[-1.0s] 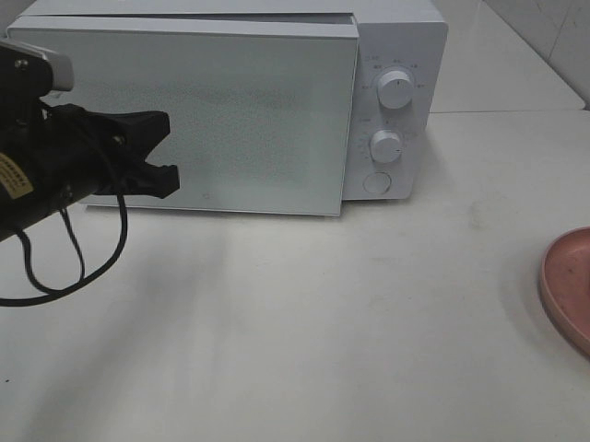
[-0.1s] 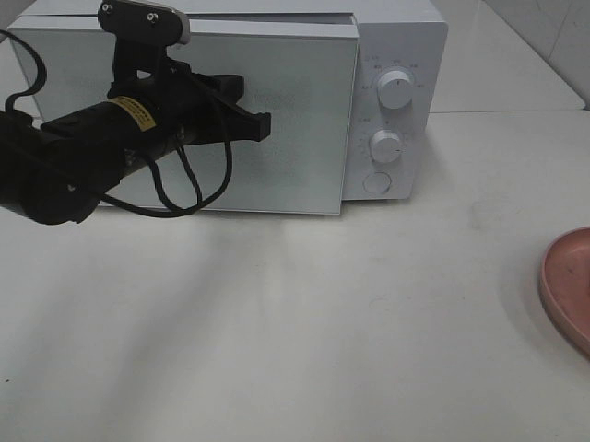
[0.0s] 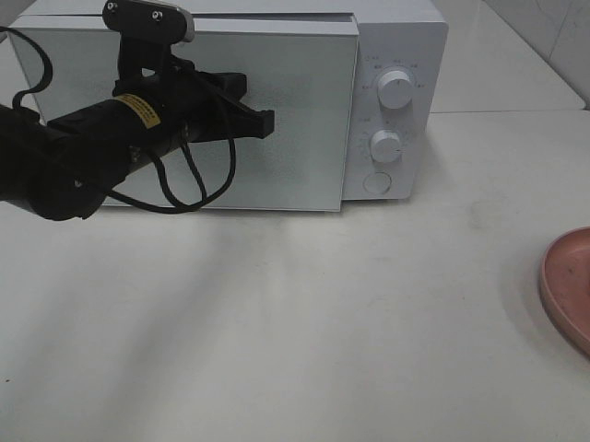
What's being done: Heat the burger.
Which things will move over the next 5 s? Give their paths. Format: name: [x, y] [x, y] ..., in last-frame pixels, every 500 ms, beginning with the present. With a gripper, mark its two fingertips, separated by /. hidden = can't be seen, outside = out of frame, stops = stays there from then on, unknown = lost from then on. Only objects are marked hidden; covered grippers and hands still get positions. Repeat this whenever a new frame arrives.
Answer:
black robot gripper: [273, 122]/[245, 84] [294, 121]/[265, 86] [310, 129]/[280, 98] [304, 168]/[289, 139] [265, 238]/[266, 199] [146, 264]/[146, 210] outside outside outside outside outside

